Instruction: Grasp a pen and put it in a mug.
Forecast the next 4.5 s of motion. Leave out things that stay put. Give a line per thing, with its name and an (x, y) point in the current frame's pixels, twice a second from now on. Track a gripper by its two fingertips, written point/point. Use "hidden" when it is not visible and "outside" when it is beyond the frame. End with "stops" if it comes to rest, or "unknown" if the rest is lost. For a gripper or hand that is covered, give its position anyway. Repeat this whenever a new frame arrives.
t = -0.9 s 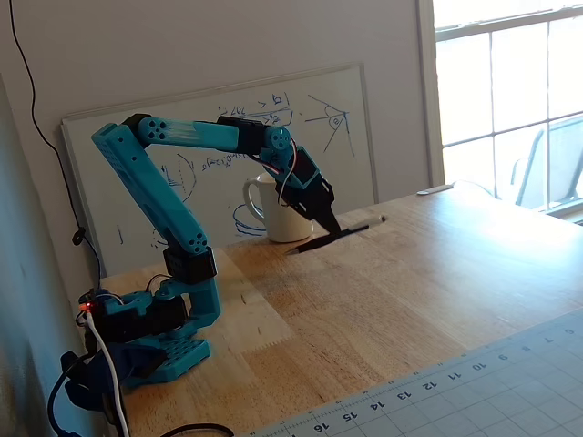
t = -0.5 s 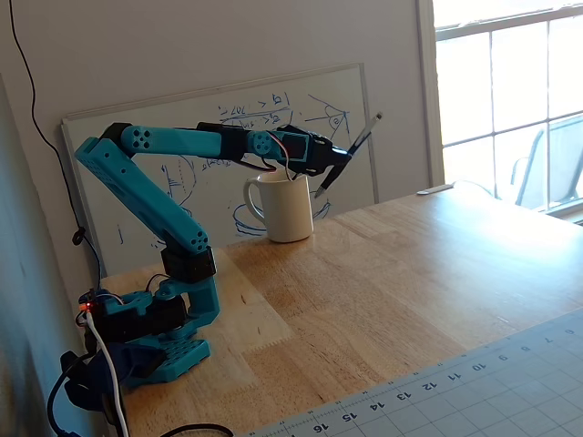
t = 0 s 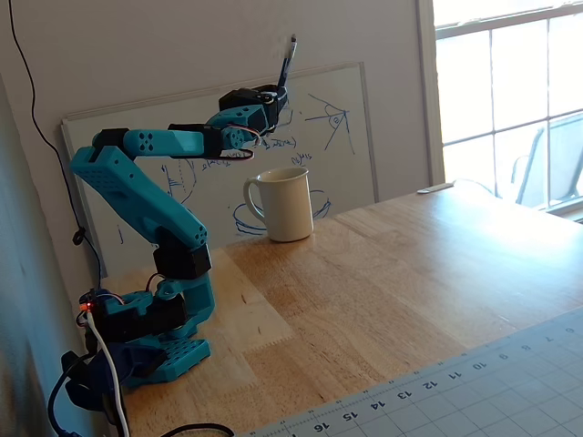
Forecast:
black and silver pen: (281, 88) (271, 113) (282, 146) (292, 178) (296, 197) (286, 200) stops
black robot gripper: (286, 92)/(278, 88) (277, 114)/(269, 112) (287, 130)/(279, 129) (297, 146)/(289, 145) (301, 157)/(287, 164) (290, 219)/(275, 230) (290, 262)/(279, 274) (292, 282)/(284, 292) (293, 290)/(287, 298) (294, 295)/(289, 302)

